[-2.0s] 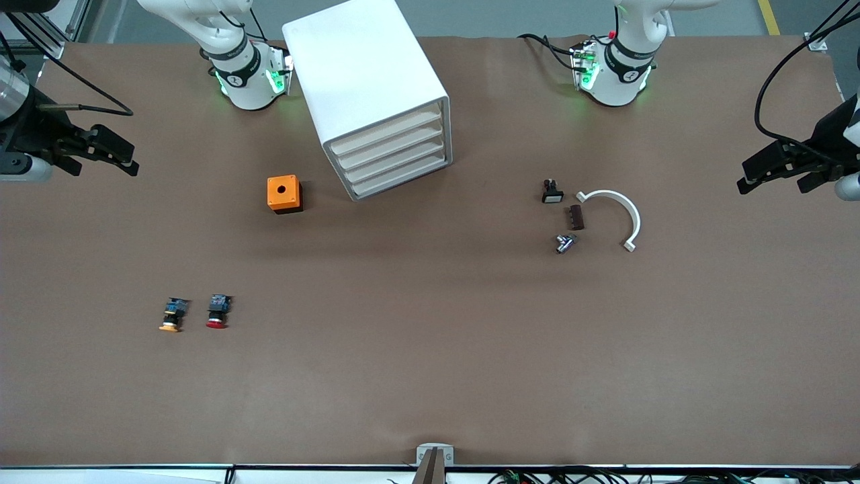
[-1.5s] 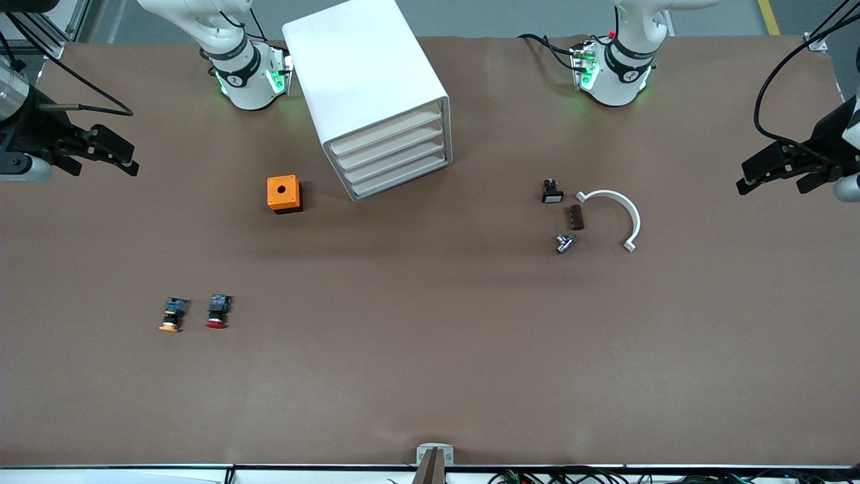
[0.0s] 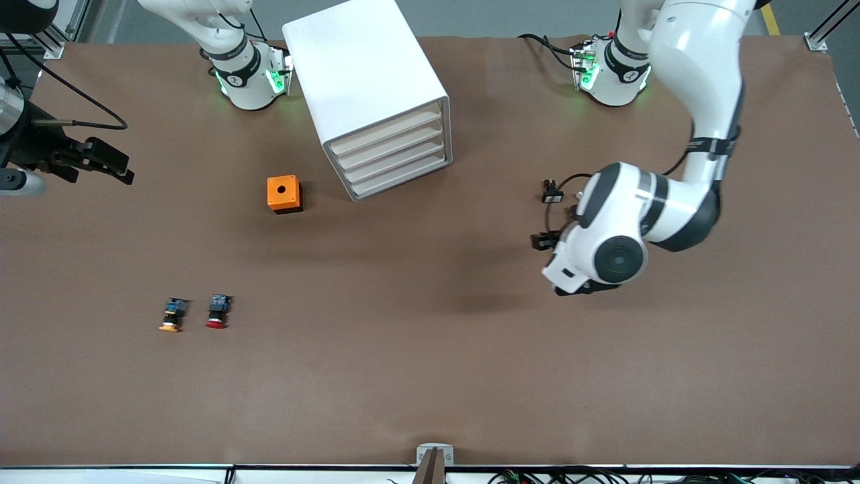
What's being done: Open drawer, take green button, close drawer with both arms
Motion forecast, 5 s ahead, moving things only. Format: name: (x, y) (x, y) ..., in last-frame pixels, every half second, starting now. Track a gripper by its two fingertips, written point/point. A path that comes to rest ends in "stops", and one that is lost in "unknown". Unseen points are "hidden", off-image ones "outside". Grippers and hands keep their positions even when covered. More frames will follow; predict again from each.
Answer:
white drawer: (376, 120) (376, 120) (376, 120) (376, 120) (376, 120) (376, 120) (376, 120) (376, 120) (376, 120) (378, 122) (388, 145)
robot's left gripper: (541, 236)/(580, 229) (470, 232)/(504, 212) (445, 234)/(465, 201) (438, 227)/(443, 195) (430, 206)/(432, 181) (422, 178)/(422, 164) (424, 161)/(424, 149) (421, 150)/(420, 140) (419, 142)/(419, 140) (422, 147)/(422, 145) (435, 169)/(435, 168)
robot's right gripper: (79, 178)/(131, 180) (101, 200)/(150, 200) (118, 222)/(161, 223) (163, 211)/(205, 224) (230, 199)/(266, 223) (285, 189)/(316, 219) (314, 189)/(342, 219) (336, 188)/(363, 219) (347, 186)/(373, 217) (360, 185)/(386, 216) (366, 183)/(392, 213)

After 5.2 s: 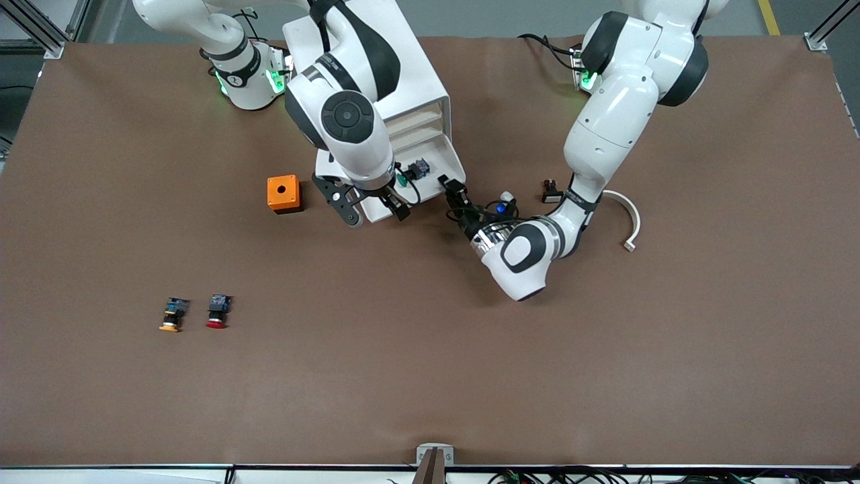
white drawer: (392, 153) (403, 179) stops
green push button: (414, 172) (424, 198) (427, 201) (427, 202) (427, 202) (427, 202) (408, 216) (369, 246) (329, 275) (298, 295) (277, 301)
robot's left gripper: (440, 177)/(439, 175) (454, 198)/(454, 196) (456, 208)/(458, 196) (463, 241)/(472, 214) (468, 261)/(484, 227) (473, 276)/(494, 245) (470, 294)/(496, 268) (460, 300)/(490, 279) (460, 298)/(491, 279) (450, 284)/(482, 267) (429, 269)/(462, 253)
robot's right gripper: (372, 182)/(398, 211) (397, 171)/(421, 201) (414, 176)/(437, 204) (416, 182)/(438, 209) (415, 183)/(437, 210) (420, 188)/(439, 211) (426, 195)/(436, 207) (420, 211)/(431, 223) (354, 258)/(369, 267) (268, 293)/(284, 299) (239, 305)/(254, 307)

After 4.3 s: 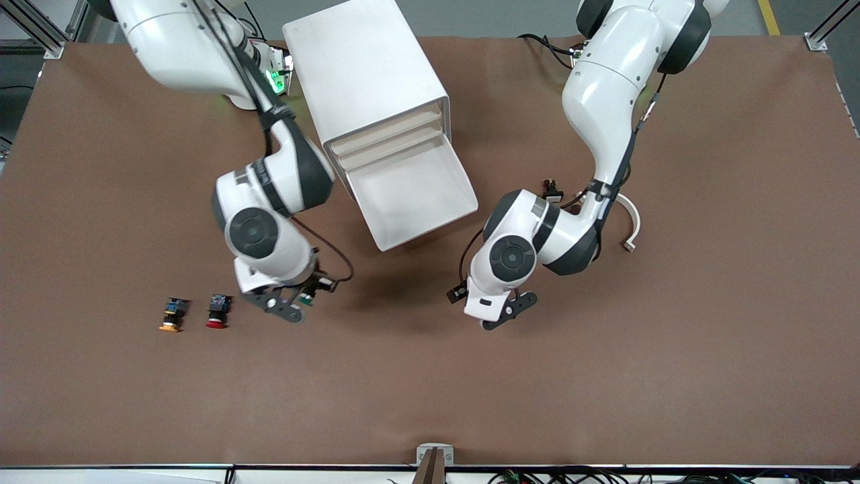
white drawer: (406, 184) (406, 184) (406, 184) (401, 174) (388, 146) (376, 120) stops
green push button: (308, 292) (287, 298) (266, 305) stops
robot's left gripper: (458, 293)/(489, 275) (439, 276)/(470, 259) (419, 263)/(451, 248) (402, 246)/(435, 233) (386, 223)/(418, 210) (373, 204)/(404, 191) (365, 190)/(395, 175) (364, 187)/(393, 171) (363, 195)/(394, 178) (419, 207)/(455, 184) (572, 176)/(617, 164)
robot's right gripper: (306, 278)/(322, 286) (245, 303)/(261, 307) (240, 303)/(256, 305) (250, 302)/(265, 303) (253, 302)/(268, 304) (245, 303)/(274, 306) (213, 291)/(251, 294) (144, 261)/(187, 265) (107, 223)/(155, 227) (97, 218)/(147, 223) (81, 208)/(133, 214)

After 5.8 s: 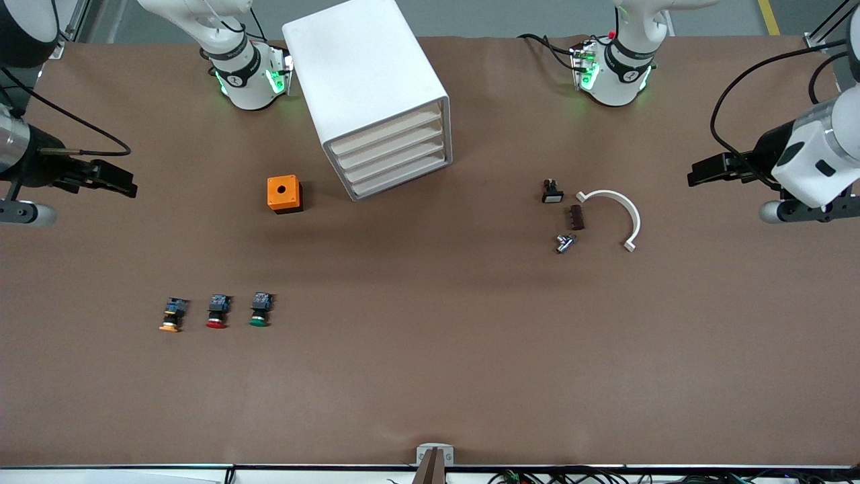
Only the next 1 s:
robot's left gripper: (690, 181)/(739, 178) (714, 174)/(768, 172) (729, 158)/(786, 157)

